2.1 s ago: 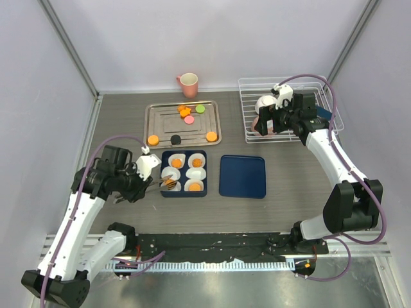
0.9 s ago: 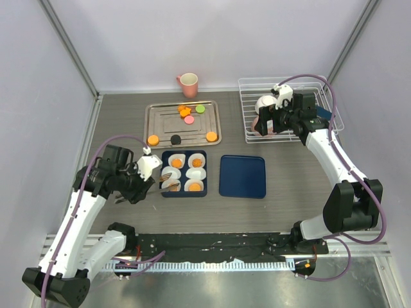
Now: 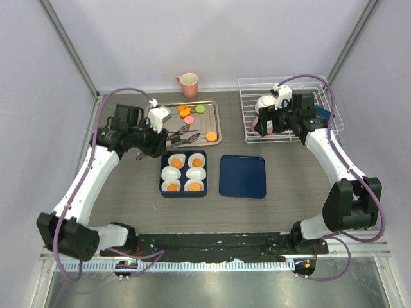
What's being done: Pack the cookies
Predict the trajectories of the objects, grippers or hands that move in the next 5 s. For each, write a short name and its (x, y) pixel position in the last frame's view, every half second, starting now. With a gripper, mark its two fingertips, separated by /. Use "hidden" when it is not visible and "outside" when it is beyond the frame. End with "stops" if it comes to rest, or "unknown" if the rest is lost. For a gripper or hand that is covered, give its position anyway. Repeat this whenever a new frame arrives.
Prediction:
metal tongs: (170, 142) (182, 130) (189, 130) (193, 134) (193, 137) (193, 138) (193, 139) (192, 139) (188, 134) (175, 148) (172, 169)
round orange cookie: (211, 137) (211, 137) (211, 137) (211, 137) (211, 136) (211, 136) (211, 135) (211, 134) (208, 125) (198, 136) (195, 161)
robot's left gripper: (159, 144)/(167, 151) (174, 130)/(182, 135) (183, 131)/(190, 136) (186, 135)/(193, 140) (185, 138)/(192, 144) (185, 140)/(193, 146) (185, 141)/(190, 145) (186, 141)/(191, 144) (183, 132)/(188, 136) (166, 150)/(172, 156) (162, 177)/(166, 182)

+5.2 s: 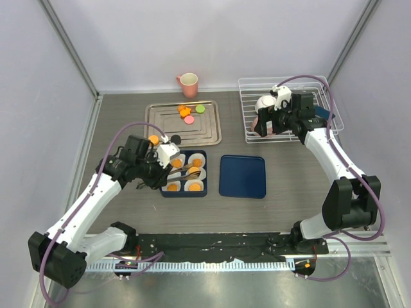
metal tongs: (171, 178) (172, 177) (173, 177) (172, 168) (167, 152) (151, 141) (143, 143) (143, 146) (143, 148) stops
robot's left gripper: (162, 177)/(166, 183) (164, 178)/(168, 184) (163, 176)/(169, 184) (162, 174)/(170, 183) (156, 153)/(166, 160) (138, 144)/(149, 147) (131, 145)/(143, 148) (133, 148)/(144, 151) (131, 149)/(142, 152) (133, 152)/(143, 155) (132, 154)/(142, 156)

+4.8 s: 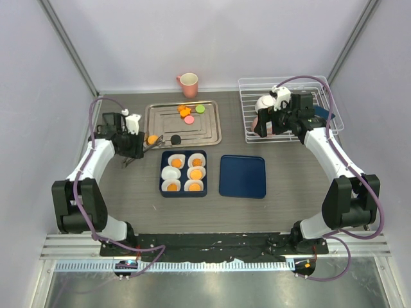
metal tongs: (143, 150) (141, 150) (143, 148) (143, 140) (146, 151) (147, 168) (148, 176) (148, 175) (148, 176) (149, 175) (150, 169)
round orange cookie: (152, 139) (153, 139) (155, 139) (157, 132) (167, 141) (171, 160) (172, 169) (171, 169) (171, 172) stops
robot's left gripper: (132, 153)/(143, 155) (134, 155)/(142, 157) (136, 153)/(142, 154) (135, 144)/(142, 146) (138, 155)/(144, 158) (139, 178)/(145, 183) (140, 179)/(145, 183) (139, 177)/(144, 181) (138, 177)/(145, 183) (138, 176)/(145, 183) (138, 170)/(146, 176)

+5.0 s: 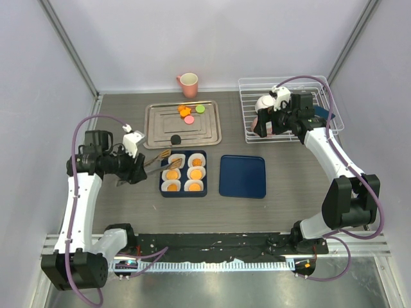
metal tongs: (150, 168) (148, 141) (143, 126) (127, 129) (123, 132) (125, 132) (128, 133) (131, 134) stops
robot's left gripper: (138, 170)/(147, 176) (137, 146)/(147, 150) (136, 131)/(147, 132) (125, 130)/(135, 129) (122, 136)/(131, 135) (123, 137)/(132, 136) (124, 138)/(134, 137) (126, 141)/(136, 141) (123, 141)/(137, 140) (116, 123)/(133, 121) (125, 114)/(147, 113)
robot's right gripper: (255, 130)/(273, 124) (255, 131)/(273, 125) (255, 130)/(274, 123) (255, 129)/(274, 123) (255, 130)/(274, 123) (255, 130)/(274, 123) (255, 130)/(274, 123) (255, 130)/(274, 123) (255, 130)/(274, 123) (255, 129)/(274, 122) (261, 107)/(283, 98)

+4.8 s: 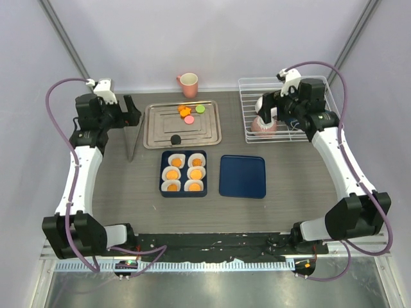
dark blue square lid: (243, 176) (243, 176) (243, 176) (243, 176) (243, 178) (244, 184) (244, 169) (244, 163) (242, 161) stops
robot's left gripper: (118, 114)/(140, 112) (161, 126)/(179, 134) (199, 140)/(215, 153) (213, 148)/(228, 162) (210, 143)/(226, 158) (205, 141)/(221, 157) (206, 142)/(221, 158) (217, 131)/(229, 151) (225, 139)/(233, 159) (229, 144)/(234, 156) (230, 147)/(233, 152)
robot's right gripper: (259, 113)/(280, 105) (259, 123)/(280, 114) (261, 162)/(280, 155) (261, 174)/(273, 170) (261, 173)/(266, 171) (262, 171)/(262, 171) (261, 151)/(261, 151) (262, 143)/(262, 143) (261, 141)/(261, 141) stops

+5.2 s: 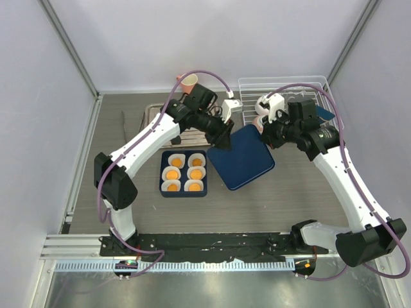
dark blue square lid: (241, 157) (239, 153) (226, 130) hidden (210, 106) (212, 106) (216, 108) (218, 111) (217, 113) (217, 114) (226, 110)
robot's left gripper: (231, 146)/(232, 149) (230, 144)/(231, 146) (216, 122)/(218, 124) (212, 116)/(214, 119) (207, 108)/(208, 111) (210, 112)/(210, 114) (214, 115)/(214, 117) (218, 119)/(217, 120) (217, 118)/(216, 122) (213, 118)/(213, 128) (200, 128)/(203, 140)
robot's right gripper: (261, 138)/(262, 138) (256, 140)/(265, 134) (256, 133)/(270, 126) (261, 112)/(273, 112) (257, 107)/(262, 112) (255, 102)/(259, 108) (242, 103)/(246, 109) (234, 105)/(237, 109) (234, 105)/(236, 107) (233, 104)/(233, 106) (236, 93)/(236, 95)

